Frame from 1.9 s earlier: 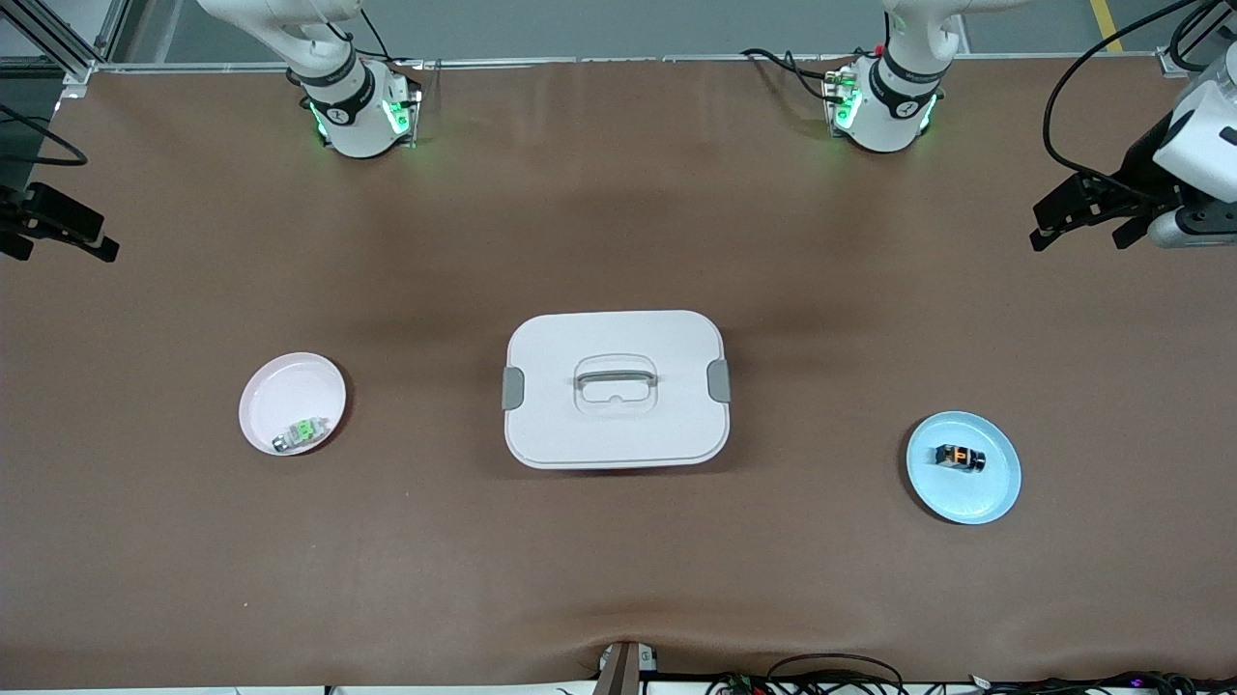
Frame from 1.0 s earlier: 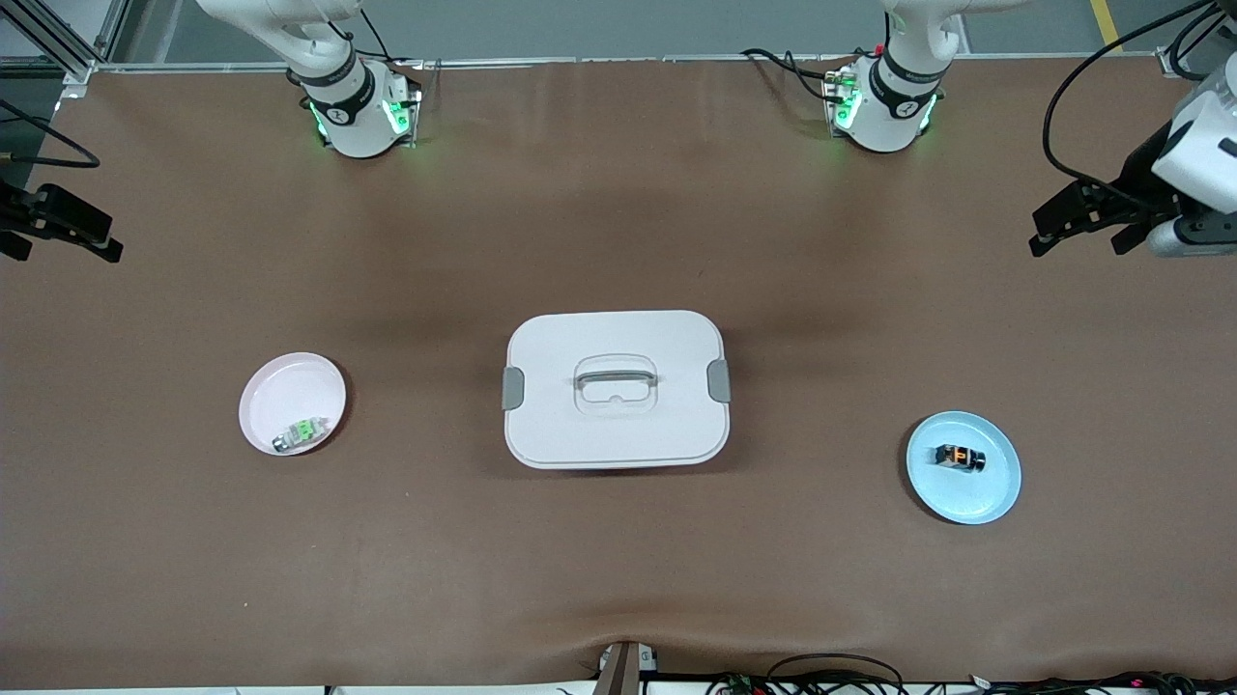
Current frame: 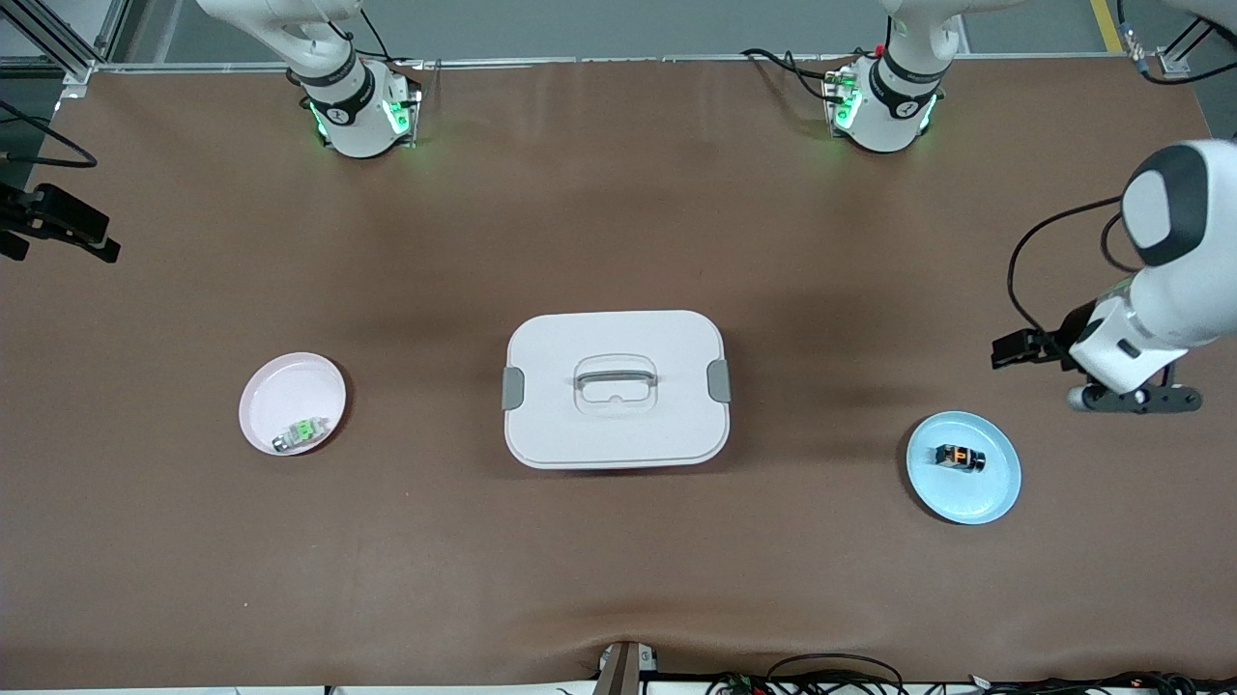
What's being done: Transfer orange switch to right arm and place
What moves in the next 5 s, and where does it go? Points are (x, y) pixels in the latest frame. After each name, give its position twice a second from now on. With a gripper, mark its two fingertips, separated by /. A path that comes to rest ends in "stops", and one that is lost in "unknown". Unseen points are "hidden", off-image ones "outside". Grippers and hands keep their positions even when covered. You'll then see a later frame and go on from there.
orange and black switch: (961, 458) (961, 458) (961, 458) (961, 458) (961, 458) (961, 458) (961, 458) (961, 457) (960, 451) (978, 419) (980, 382)
robot's left gripper: (997, 363)/(1060, 364) (968, 405)/(1027, 410) (966, 425)/(1023, 434) (954, 444)/(1009, 454) (936, 450)/(989, 460) (934, 452)/(985, 462) (935, 454)/(983, 462) (938, 456)/(976, 463) (942, 453)/(981, 454) (965, 419)/(1003, 410) (972, 387)/(996, 360)

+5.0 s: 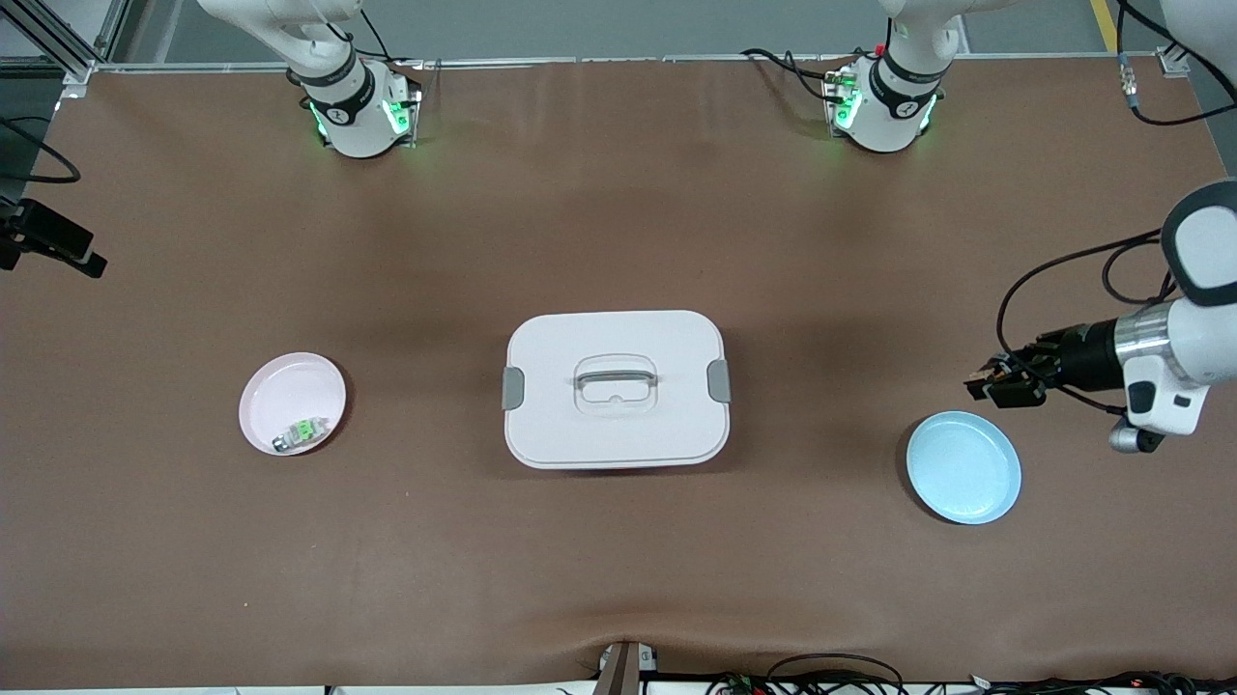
orange and black switch: (984, 384) (916, 336) (833, 297) (705, 282) (600, 261) (544, 246) (523, 236) stops
robot's left gripper: (973, 389)/(998, 362) (926, 347)/(940, 307) (825, 310)/(833, 259) (698, 298)/(698, 243) (592, 278)/(592, 227) (540, 261)/(542, 213) (517, 245)/(520, 198) stops
robot's right gripper: (18, 263)/(99, 270) (32, 276)/(111, 283) (87, 316)/(158, 323) (160, 325)/(225, 325) (273, 299)/(324, 299) (338, 267)/(381, 260) (408, 242)/(447, 225) (442, 225)/(484, 205) (480, 216)/(524, 194) (495, 218)/(540, 196) (501, 225)/(546, 205)

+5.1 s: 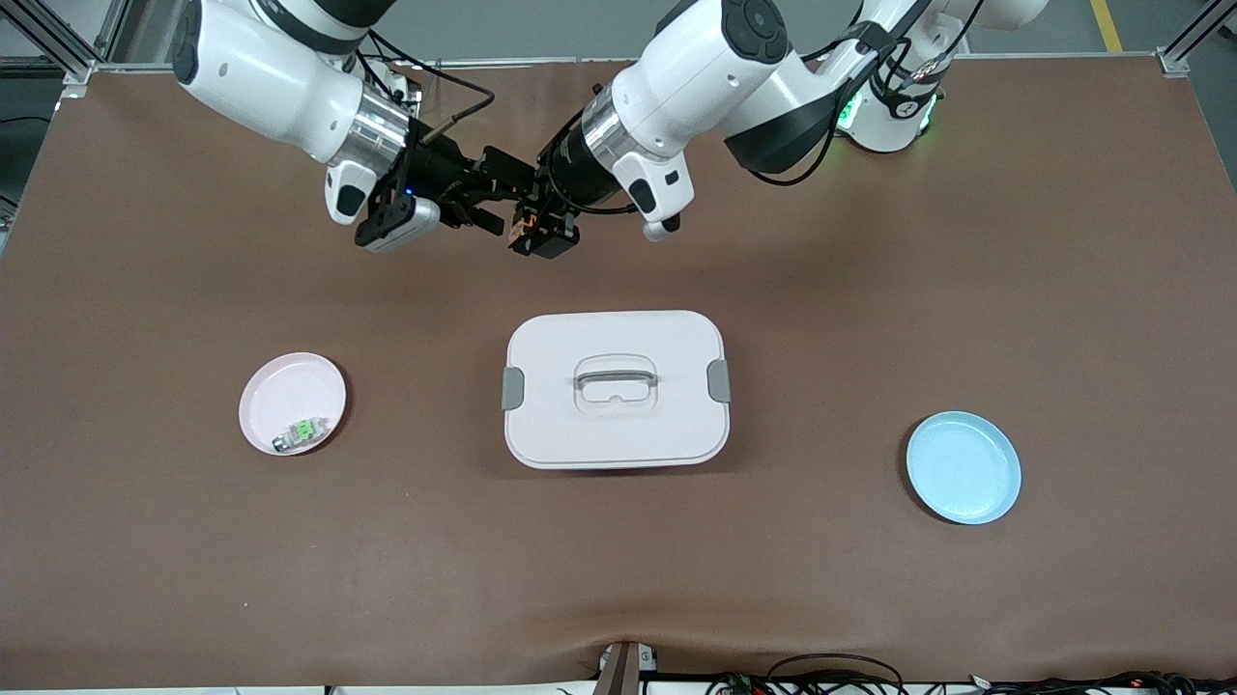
orange and black switch: (520, 236) (520, 236) (520, 237) (520, 238) (509, 245) (465, 264) (395, 293) (330, 323) (281, 350) (278, 373) (275, 394)
robot's left gripper: (519, 248)/(523, 202) (520, 250)/(523, 203) (519, 250)/(523, 204) (522, 256)/(526, 199) (541, 275)/(545, 215) (606, 292)/(627, 236) (694, 307)/(734, 262) (834, 333)/(886, 301) (956, 357)/(1017, 339) (1050, 333)/(1116, 325) (1044, 294)/(1115, 287)
robot's right gripper: (505, 228)/(551, 208) (522, 230)/(553, 217) (530, 228)/(551, 219) (530, 227)/(550, 220) (524, 234)/(545, 223) (454, 260)/(476, 241) (386, 297)/(406, 277) (308, 333)/(324, 309) (256, 364)/(270, 341) (242, 388)/(255, 366) (261, 408)/(273, 387)

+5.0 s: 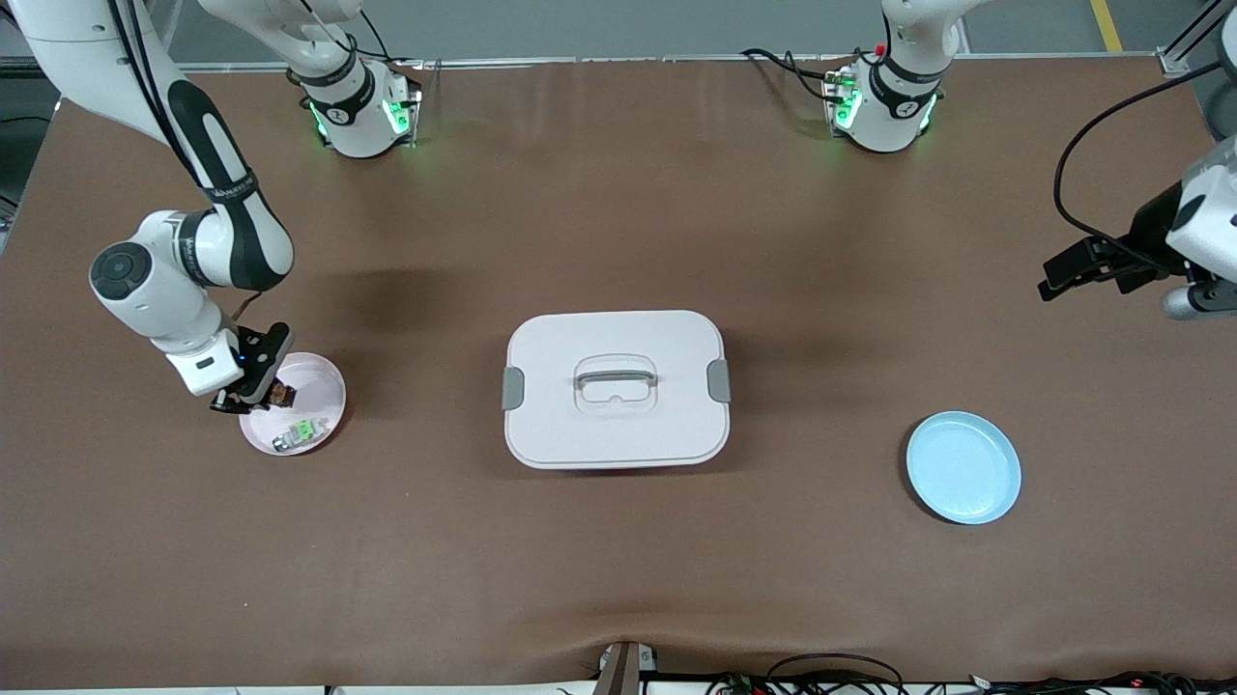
robot's left gripper: (1045, 295)/(1117, 288) (1041, 290)/(1113, 283) (1040, 290)/(1111, 284) (1042, 290)/(1113, 284) (1041, 291)/(1112, 285) (1036, 291)/(1107, 286) (1048, 288)/(1122, 283) (1057, 242)/(1135, 239) (1046, 226)/(1124, 224) stops
robot's right gripper: (261, 407)/(272, 387) (270, 407)/(281, 387) (278, 397)/(288, 378) (280, 399)/(293, 375) (271, 404)/(295, 360) (262, 386)/(295, 341) (188, 362)/(239, 326) (149, 340)/(215, 321) (95, 321)/(170, 320) (114, 303)/(182, 300) (93, 300)/(169, 295)

